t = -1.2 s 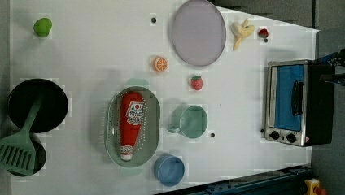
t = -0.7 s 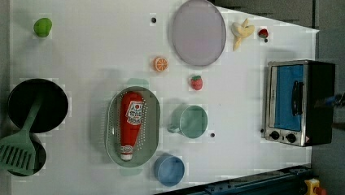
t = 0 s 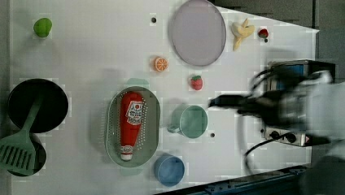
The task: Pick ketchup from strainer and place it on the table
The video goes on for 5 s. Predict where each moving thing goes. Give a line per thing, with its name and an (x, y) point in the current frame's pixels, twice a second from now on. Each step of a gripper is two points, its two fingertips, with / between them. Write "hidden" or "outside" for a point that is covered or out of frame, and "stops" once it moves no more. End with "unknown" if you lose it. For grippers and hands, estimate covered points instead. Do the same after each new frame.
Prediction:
red ketchup bottle: (131, 123) (131, 123) (131, 123) (131, 123) (131, 121) (133, 118) (171, 103) (213, 85) (253, 76) (258, 94) (233, 103)
black robot gripper: (209, 102)/(211, 105) (160, 114)/(165, 117) (126, 119)/(136, 121) (117, 123)/(134, 124) (117, 125)/(133, 125) (121, 120)/(135, 121) (159, 103)/(174, 105) (201, 83)/(217, 89) (243, 73)/(260, 84) (250, 91)/(264, 102) (226, 100)/(239, 111)

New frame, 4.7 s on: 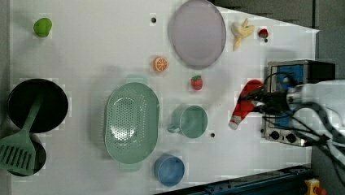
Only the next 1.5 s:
red ketchup bottle: (246, 102) (223, 103) stops
black robot gripper: (239, 98)/(252, 109) (217, 100)/(231, 112) (240, 89)/(256, 102) (305, 73)/(318, 95)

